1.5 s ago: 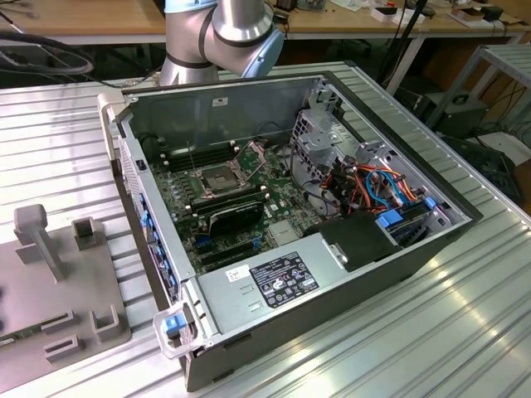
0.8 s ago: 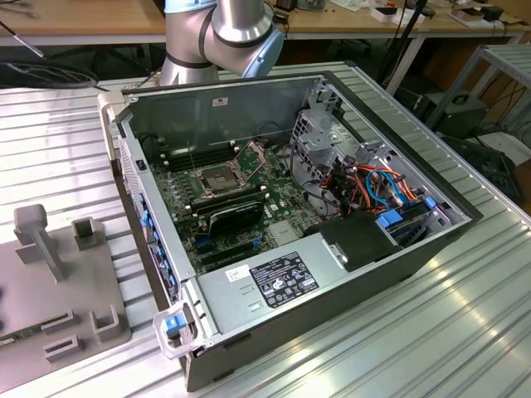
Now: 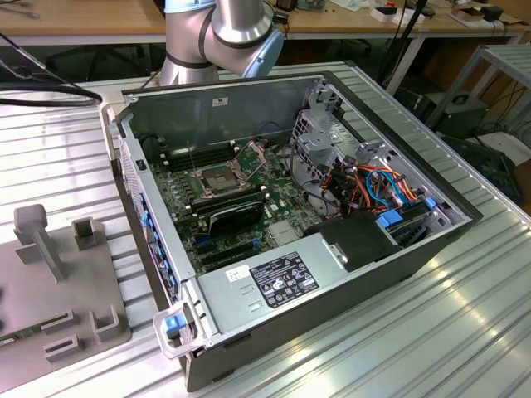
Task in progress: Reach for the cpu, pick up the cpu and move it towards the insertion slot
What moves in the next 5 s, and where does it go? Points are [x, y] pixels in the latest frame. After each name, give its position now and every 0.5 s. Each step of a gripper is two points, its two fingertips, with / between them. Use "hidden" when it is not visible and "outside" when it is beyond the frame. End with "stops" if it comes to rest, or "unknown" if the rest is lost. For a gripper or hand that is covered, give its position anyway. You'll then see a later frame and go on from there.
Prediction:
gripper: outside outside outside outside outside [0, 302]/outside [2, 306]/outside [2, 306]/outside [2, 306]/outside outside outside

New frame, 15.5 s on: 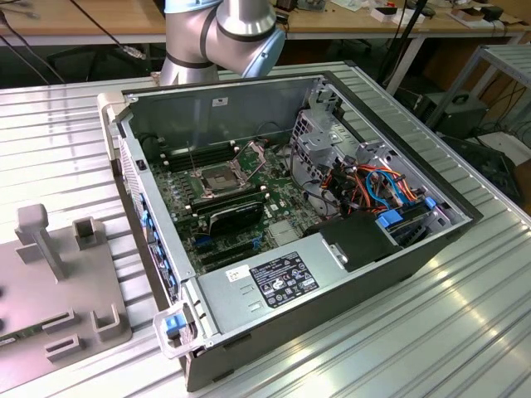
gripper: outside outside outside outside outside outside outside outside outside outside [15, 155]/outside

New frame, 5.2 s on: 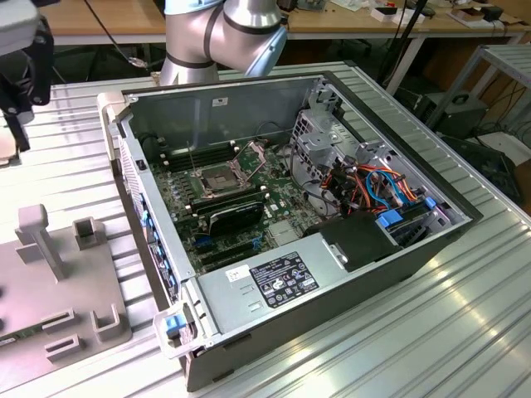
silver square CPU: [0, 148] [7, 145] [21, 143] [37, 141] [53, 139] [67, 137] [82, 136] [96, 134] [110, 132] [121, 130] [133, 128]
gripper: [23, 153]/outside [40, 151]/outside [55, 149]/outside [73, 146]/[15, 156] [89, 144]/[33, 154] [101, 142]/[47, 152] [114, 140]/[62, 149] [124, 138]/[73, 148] [135, 137]/[86, 146] [148, 135]/[100, 144] [157, 133]/[110, 142]

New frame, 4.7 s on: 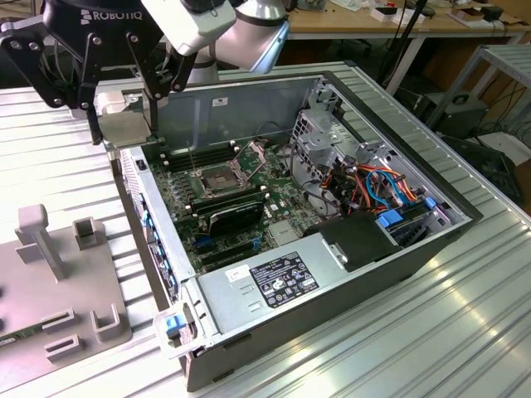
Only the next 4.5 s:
silver square CPU: [125, 129] [137, 128] [150, 126] [163, 124] [182, 121] [201, 117] [220, 114] [239, 111] [248, 109] [258, 107]
gripper: [151, 134]/[104, 143] [160, 133]/[115, 141] [172, 131]/[128, 139] [183, 129]/[140, 137] [195, 128]/[154, 135] [214, 125]/[175, 132] [233, 121]/[196, 128] [255, 116]/[222, 122] [268, 113]/[237, 118] [270, 112]/[239, 118]

